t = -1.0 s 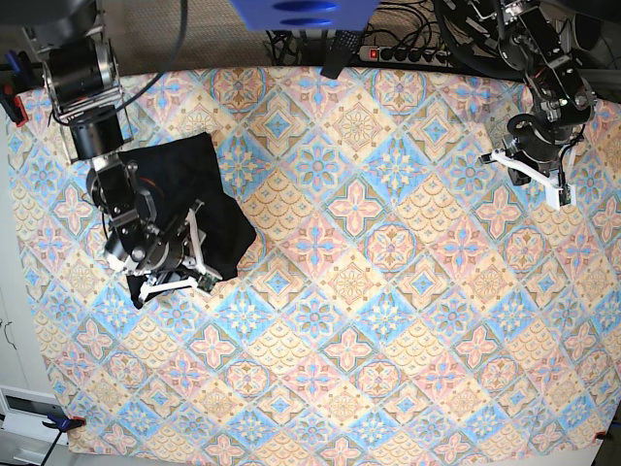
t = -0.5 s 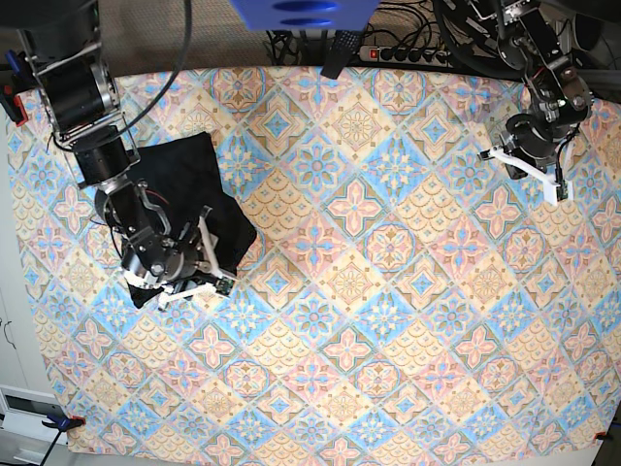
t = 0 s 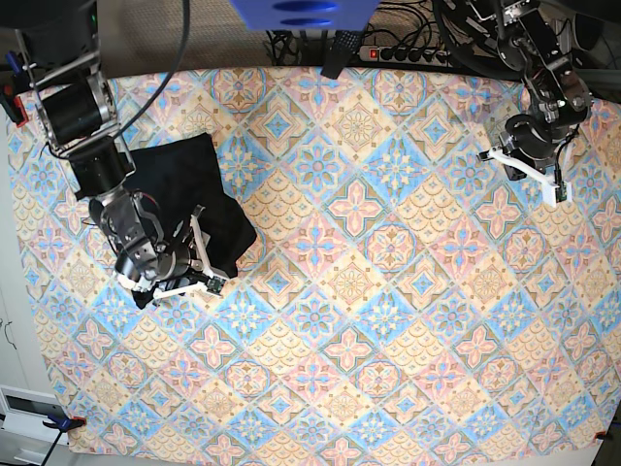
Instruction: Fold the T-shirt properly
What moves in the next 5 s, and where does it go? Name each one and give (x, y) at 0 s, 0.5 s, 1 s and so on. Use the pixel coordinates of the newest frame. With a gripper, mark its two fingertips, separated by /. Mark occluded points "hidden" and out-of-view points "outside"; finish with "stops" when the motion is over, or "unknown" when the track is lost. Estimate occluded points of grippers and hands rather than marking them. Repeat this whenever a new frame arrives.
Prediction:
black T-shirt: (178, 214) (178, 214) (180, 226) (182, 230) stops
robot's left gripper: (507, 169)/(506, 169) (508, 169)/(506, 169) (508, 169)/(507, 169) (508, 168)/(507, 168) (507, 164)/(506, 164) (502, 160)/(501, 160) (521, 113)/(520, 113) (529, 55)/(528, 56) (472, 2)/(471, 2) (423, 7)/(422, 7) (384, 14)/(383, 14)
robot's right gripper: (197, 235)/(187, 253) (196, 240)/(194, 243) (188, 274)/(187, 276) (182, 297)/(181, 299) (187, 345)/(172, 359) (168, 253)/(153, 267) (126, 162)/(125, 163) (103, 39)/(102, 40) outside outside (220, 17)/(219, 17)

